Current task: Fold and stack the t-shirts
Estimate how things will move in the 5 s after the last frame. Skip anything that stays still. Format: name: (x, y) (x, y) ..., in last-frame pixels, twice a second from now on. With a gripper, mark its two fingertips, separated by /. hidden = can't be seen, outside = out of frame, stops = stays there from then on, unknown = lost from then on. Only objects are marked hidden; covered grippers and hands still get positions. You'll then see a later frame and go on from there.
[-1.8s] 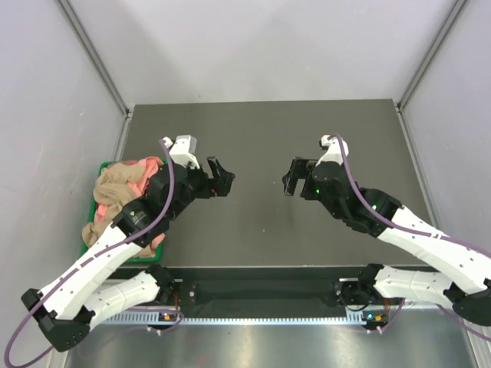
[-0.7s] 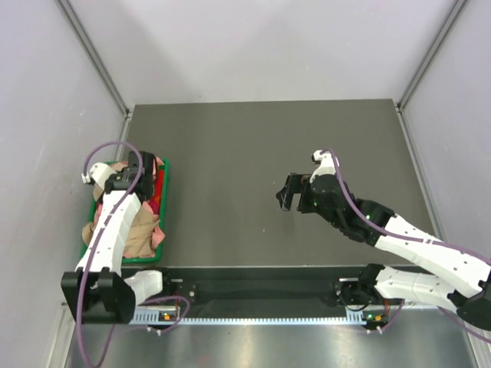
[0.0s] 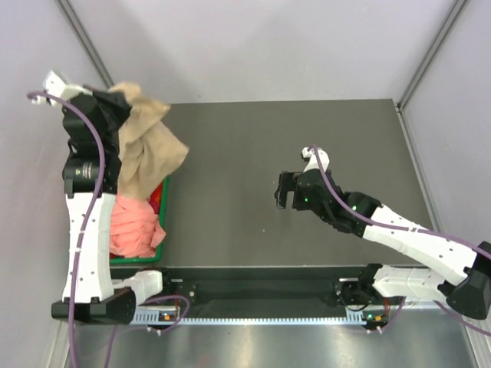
tan t-shirt: (141, 144) (242, 173) (257, 195) (254, 204) (254, 204) (264, 193) (286, 174) (291, 177) (288, 142) (315, 141) (309, 183)
robot's left gripper: (121, 92)/(121, 92) (235, 118)/(235, 118) (211, 193)/(223, 189) (225, 219)/(237, 217) (231, 230)/(235, 229) (235, 195)/(235, 195) (222, 171)/(222, 171) (216, 147)/(216, 147) (216, 105)/(216, 105) (208, 114)/(208, 114) (230, 173)/(230, 173)
robot's right gripper: (276, 193)/(304, 191) (285, 186)/(314, 188) (298, 194)/(317, 197) (283, 214)/(296, 214) (278, 212)/(291, 213) (302, 194)/(302, 194) (368, 155)/(368, 155) (385, 134)/(385, 134) (397, 73)/(397, 73) (476, 83)/(476, 83) (398, 113)/(398, 113)

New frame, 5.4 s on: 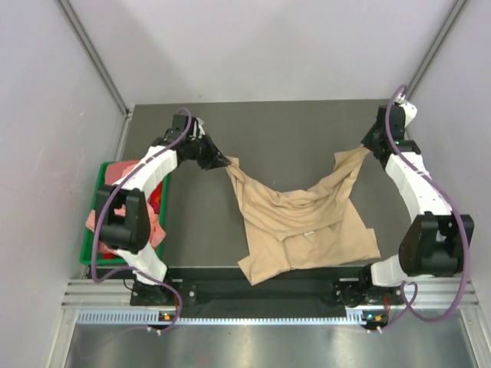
tan t-shirt: (304, 221) (305, 211) (302, 210) (301, 210) (301, 209) (302, 207) (302, 206) (299, 201) (295, 197) (290, 195) (288, 195)
robot's left gripper: (230, 163)/(230, 163) (224, 169)/(224, 169) (217, 169)/(218, 168) (228, 173)/(240, 175) (240, 207)/(248, 214) (239, 217)/(246, 225) (250, 204)/(250, 204) (248, 153)/(248, 153) (234, 146)/(234, 146) (221, 137)/(221, 137) (221, 144)/(221, 144)
robot's right gripper: (371, 141)/(371, 141) (363, 112)/(363, 112) (358, 108)/(358, 108) (344, 111)/(344, 111) (339, 108)/(339, 108) (333, 108)/(333, 108) (329, 113)/(341, 122) (339, 172)/(354, 183) (340, 209)/(356, 221) (350, 221)/(363, 233) (355, 224)/(355, 224)

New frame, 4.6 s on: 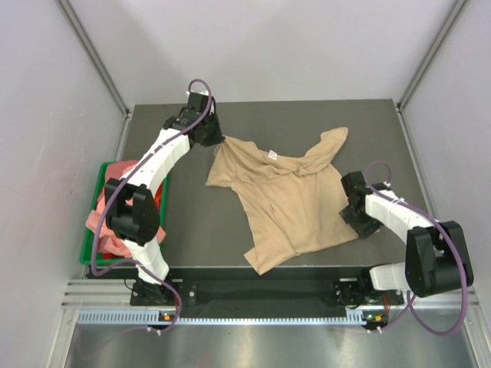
tan t-shirt: (288, 195) (288, 195) (297, 160) (298, 171) (297, 176) (296, 177) (296, 177) (295, 176) (290, 175) (283, 175) (283, 175)
robot's left gripper: (222, 141)/(222, 141) (220, 144)/(220, 144) (196, 130)/(196, 130) (213, 154)/(213, 154) (198, 159)/(212, 155) (201, 178)/(209, 175) (207, 177)/(214, 174) (211, 177)/(211, 177) (187, 149)/(187, 149) (180, 144)/(180, 144) (180, 140)/(180, 140)
robot's right gripper: (350, 223)/(362, 236) (362, 217)/(362, 217) (413, 153)/(413, 153) (372, 111)/(372, 111) (324, 112)/(337, 114) (328, 136)/(342, 139) (325, 155)/(338, 159) (340, 182)/(352, 192) (357, 196)/(368, 209) (348, 193)/(358, 203) (352, 195)/(352, 196)

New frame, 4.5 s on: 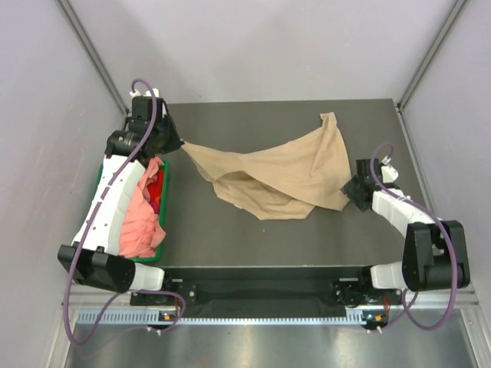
robot's left gripper: (180, 143)/(180, 143) (179, 141)/(179, 141) (178, 156)/(178, 156) (173, 158)/(173, 158) (176, 160)/(176, 160) (177, 160)/(177, 160) (173, 160)/(173, 160) (181, 161)/(181, 161) (187, 165)/(187, 165) stops
robot's right gripper: (347, 193)/(357, 202) (353, 195)/(354, 195) (361, 183)/(362, 184) (344, 171)/(355, 175) (346, 207)/(353, 212) (347, 195)/(352, 199) (338, 173)/(343, 175) (350, 170)/(357, 175) (351, 203)/(357, 209) (349, 198)/(355, 206) (355, 200)/(356, 202)

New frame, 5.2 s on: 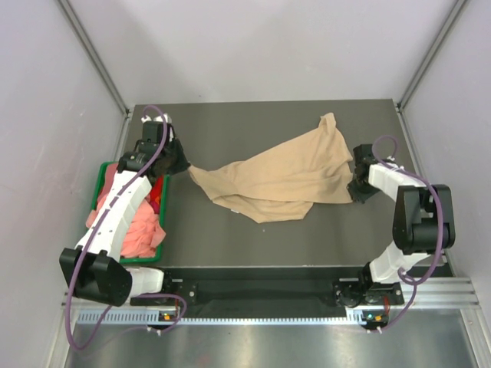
tan t-shirt: (282, 176) (282, 168) (283, 154) (285, 133) (289, 107) (294, 107) (290, 184) (291, 183) (290, 179) (290, 176) (290, 174)
robot's left gripper: (189, 165)/(189, 165) (178, 123)/(178, 123) (129, 119)/(129, 119) (181, 95)/(181, 95) (177, 33)/(177, 33) (193, 150)/(193, 150) (201, 209)/(201, 209) (204, 207)/(204, 207) (212, 168)/(212, 168) (215, 158)/(215, 158) (217, 158)/(217, 158)
robot's right gripper: (356, 200)/(356, 200) (402, 134)/(402, 134) outside (401, 122)/(401, 122) (426, 18)/(426, 18) (404, 128)/(404, 128) (395, 208)/(395, 208) (400, 213)/(400, 213) (396, 214)/(396, 214) (398, 206)/(398, 206) (397, 200)/(397, 200)

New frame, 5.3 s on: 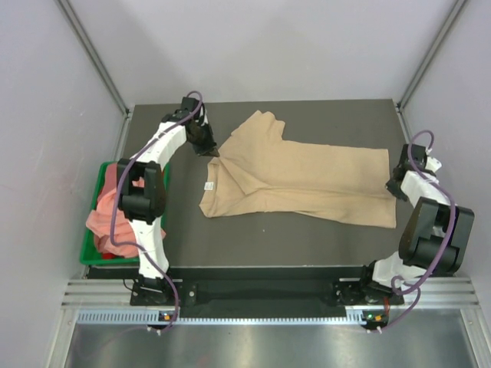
tan t-shirt: (290, 173) (290, 173) (290, 173) (290, 174) (292, 175) (297, 177) stops
robot's left gripper: (218, 155)/(218, 155) (219, 151)/(222, 150) (211, 184)/(221, 181) (213, 212)/(223, 208) (201, 206)/(207, 204) (202, 198)/(210, 195) (211, 219)/(222, 215) (206, 203)/(206, 203) (202, 205)/(203, 205) (205, 172)/(211, 170) (221, 168)/(224, 166)
robot's right gripper: (396, 195)/(396, 195) (394, 191)/(397, 194) (384, 207)/(392, 215) (385, 219)/(392, 228) (395, 226)/(395, 226) (400, 228)/(400, 228) (400, 228)/(400, 228) (402, 229)/(402, 229) (399, 228)/(400, 229) (374, 189)/(383, 193) (264, 170)/(272, 166)

